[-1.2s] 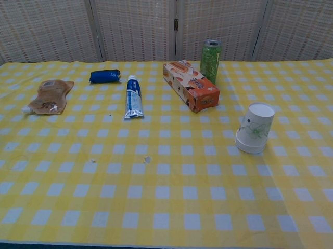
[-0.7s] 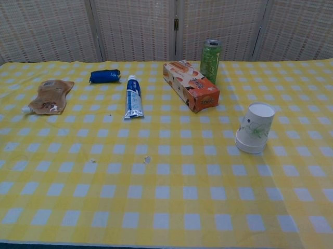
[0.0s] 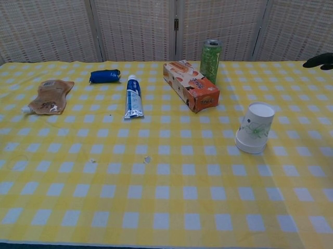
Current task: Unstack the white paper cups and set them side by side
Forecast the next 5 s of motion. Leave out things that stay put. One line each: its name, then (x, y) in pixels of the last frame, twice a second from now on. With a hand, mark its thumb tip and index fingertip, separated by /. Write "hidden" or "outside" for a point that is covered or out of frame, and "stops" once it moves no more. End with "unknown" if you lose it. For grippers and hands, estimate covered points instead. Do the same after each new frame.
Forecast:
white paper cup with green flower print: (256, 126) (256, 126) (256, 126) (256, 125) (256, 125) (260, 114) (254, 100) (234, 106) (219, 123) (220, 129) (221, 132)
five-fingered robot hand: (332, 116)/(303, 66) (300, 119)/(270, 87) (280, 119)/(254, 92) (268, 121)/(245, 101) (267, 117)/(249, 105) (274, 107)/(254, 93) (270, 93)/(248, 78) (248, 99)/(227, 86) (229, 117)/(211, 104) (229, 124)/(212, 111) (228, 126)/(212, 114)

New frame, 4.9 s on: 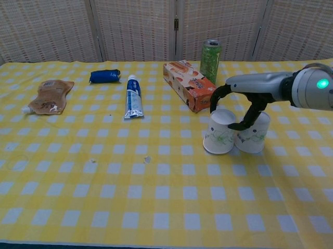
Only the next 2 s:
five-fingered robot hand: (228, 126)/(212, 114) (231, 124)/(214, 105) (263, 105)/(242, 70) (295, 85)/(272, 40) outside

